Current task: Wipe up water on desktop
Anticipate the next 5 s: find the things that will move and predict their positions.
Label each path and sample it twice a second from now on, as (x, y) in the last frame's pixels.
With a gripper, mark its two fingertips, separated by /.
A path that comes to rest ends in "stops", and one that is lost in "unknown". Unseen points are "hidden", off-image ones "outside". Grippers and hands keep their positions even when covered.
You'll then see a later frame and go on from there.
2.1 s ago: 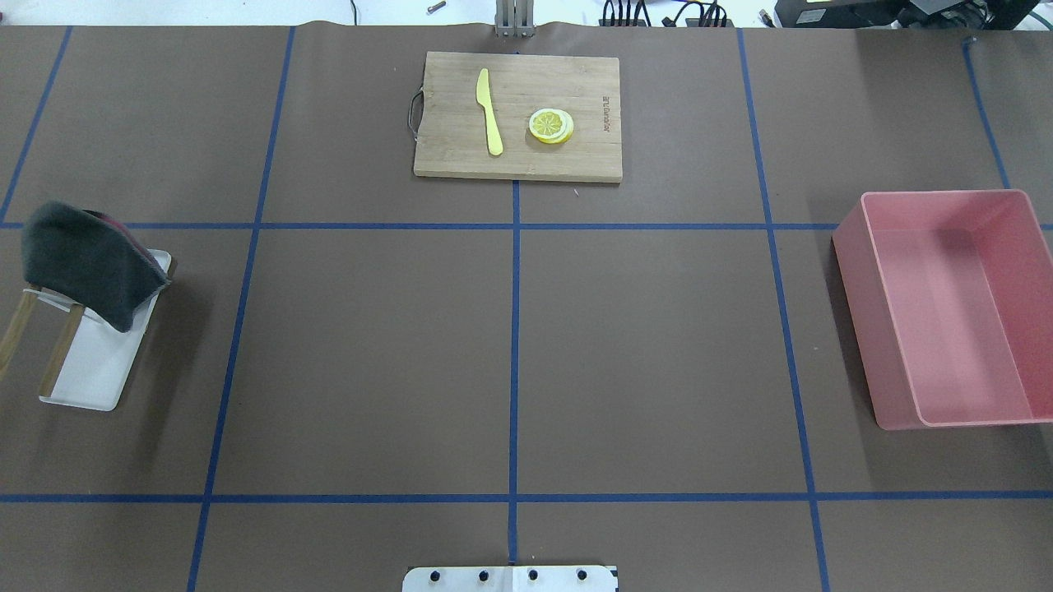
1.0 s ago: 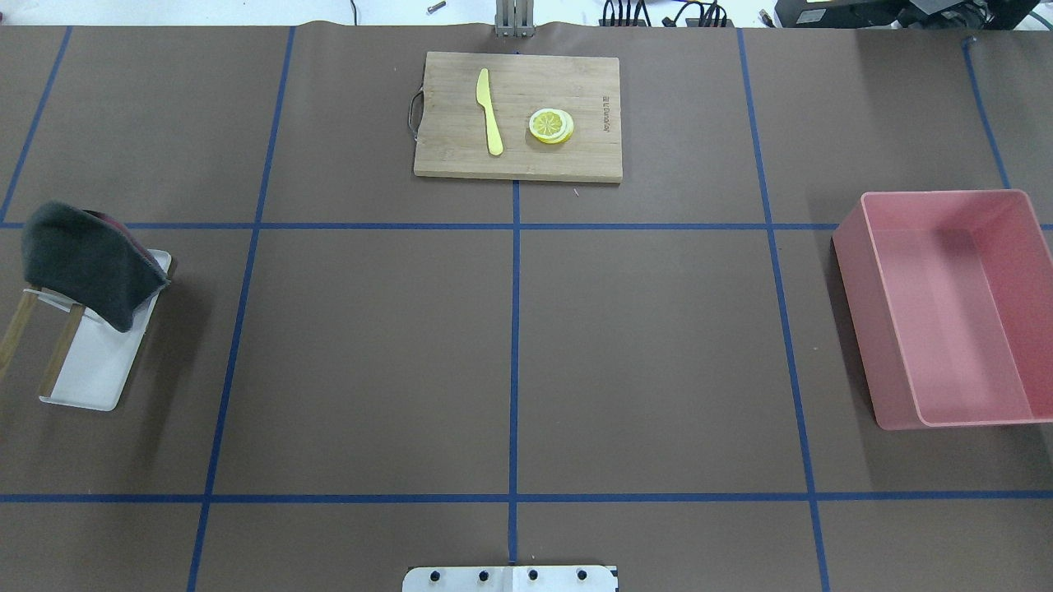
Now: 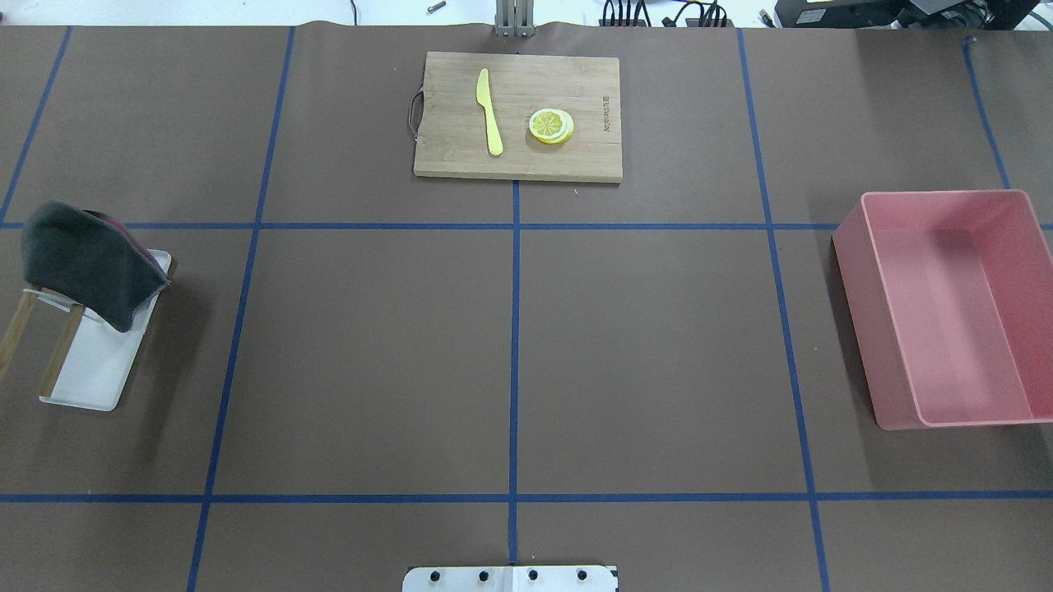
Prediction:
robot's left gripper: outside outside outside outside outside outside outside outside/(26, 190) outside/(49, 202) (16, 217)/(65, 209) (42, 219)/(65, 216)

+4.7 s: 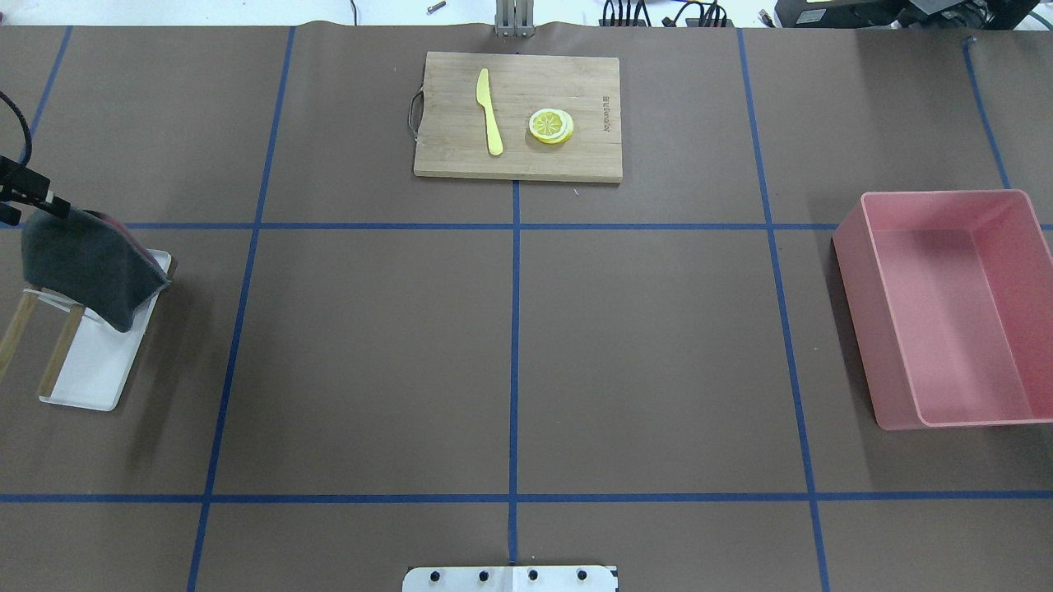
dark grey cloth: (92, 263) (94, 263) (75, 247) (54, 229) (88, 181) (146, 119) (220, 82) (343, 122) (455, 160) (523, 180) (549, 188)
robot's left gripper: (22, 218)/(68, 211) (49, 220)/(60, 218) (43, 218)/(44, 218) outside outside (14, 18)/(15, 17) (176, 18)/(177, 16) (310, 64)/(311, 62) (437, 110)/(438, 109) (512, 128)/(513, 126) (539, 135)/(540, 133)
robot's right gripper: outside outside outside outside outside (1029, 117)/outside (885, 123)/(930, 93) (716, 156)/(765, 121) (599, 226)/(651, 181) (562, 258)/(613, 210) (554, 271)/(601, 226)

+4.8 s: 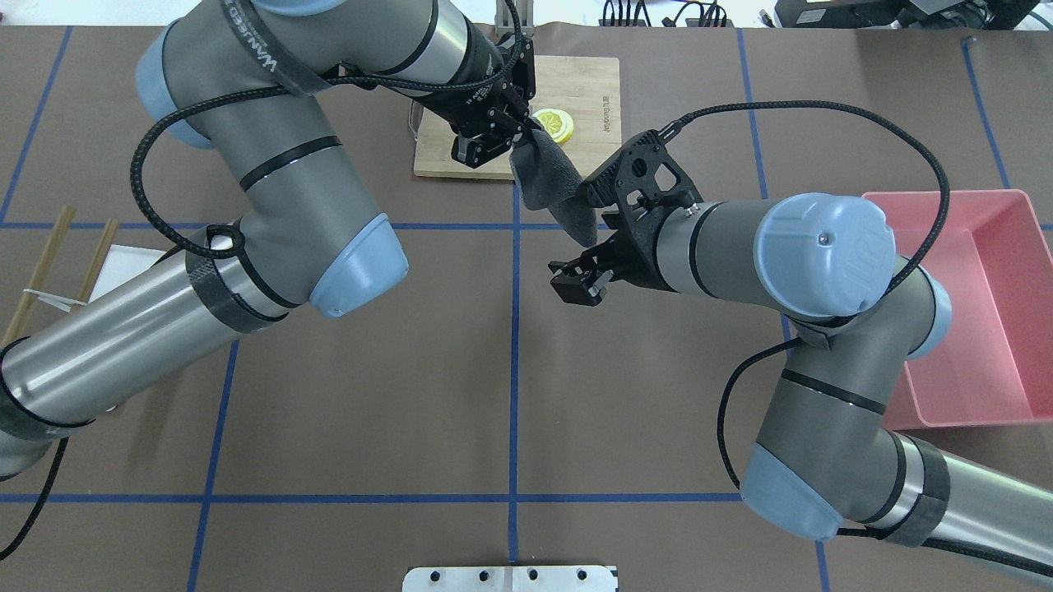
dark grey cloth: (551, 183) (545, 196) (539, 210) (536, 220) (543, 218) (550, 223) (550, 227) (549, 225) (589, 216) (640, 222) (674, 245)
robot's left gripper: (531, 129)/(532, 127) (546, 150)/(547, 148) (532, 163)/(533, 161) (516, 171)/(517, 170) (524, 171)/(525, 170) (530, 178)/(531, 176) (527, 180)/(528, 178) (509, 194)/(531, 163) (418, 200)/(467, 135) (312, 172)/(371, 122) (208, 172)/(275, 141)
robot's right gripper: (555, 269)/(603, 223) (554, 270)/(599, 227) (554, 269)/(600, 225) (554, 266)/(601, 222) (554, 266)/(600, 223) (557, 261)/(592, 229) (572, 245)/(573, 244) (571, 245)/(573, 244) (593, 241)/(595, 240) (677, 212)/(679, 210) (747, 212)/(748, 211)

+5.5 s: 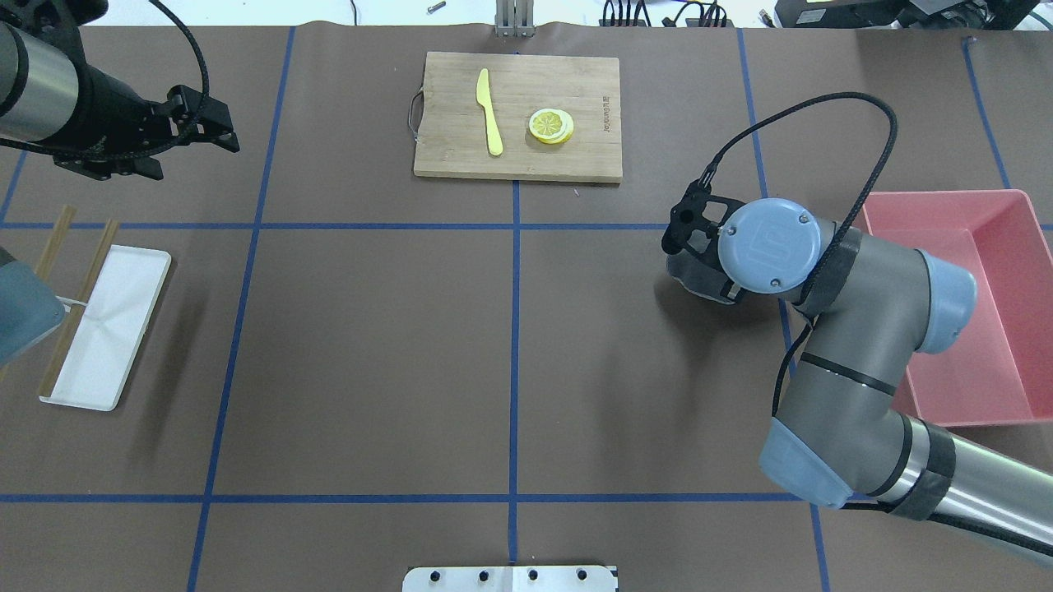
dark grey cloth: (708, 268) (688, 302) (650, 339) (593, 403) (589, 406) (632, 346) (681, 277) (694, 302) (705, 330) (717, 358) (742, 296)
robot's left gripper: (163, 168)/(232, 143) (155, 171)/(224, 145) (146, 167)/(215, 141) (138, 161)/(208, 135) (138, 162)/(207, 136) (141, 165)/(210, 138) (144, 166)/(213, 139) (143, 167)/(212, 141) (139, 165)/(207, 139) stops
robot's right gripper: (750, 257)/(751, 256) (712, 305)/(713, 303) (652, 356)/(653, 354) (611, 413)/(612, 411) (603, 414)/(604, 413) (640, 345)/(641, 344) (705, 268)/(706, 267) (751, 228)/(752, 227) (726, 277)/(727, 276) (734, 366)/(735, 364) (726, 385)/(728, 383)

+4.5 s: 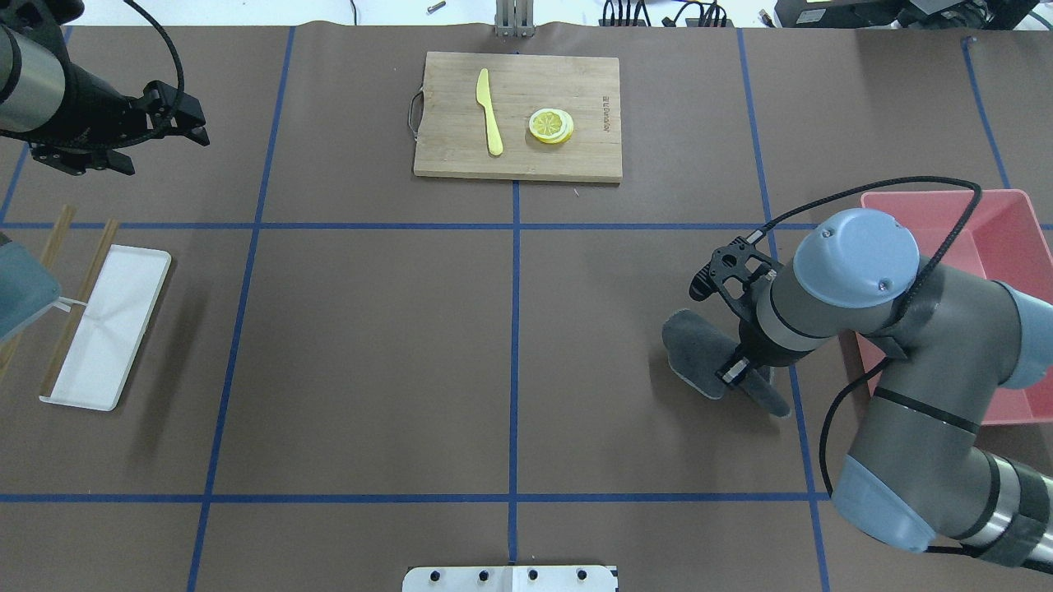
dark grey cloth: (717, 360) (744, 292) (770, 224) (881, 231) (946, 262) (922, 301) (916, 309) stops
robot's left gripper: (134, 164)/(202, 137) (133, 164)/(202, 137) (134, 165)/(202, 138) (136, 164)/(204, 137) (138, 163)/(206, 137) (138, 163)/(206, 137) (98, 166)/(170, 151) outside outside outside outside
robot's right gripper: (735, 369)/(736, 368) (726, 381)/(728, 379) (770, 250)/(771, 249) (924, 203)/(926, 202) (991, 262)/(993, 262) (996, 275)/(1009, 272) (1031, 265)/outside outside outside outside outside

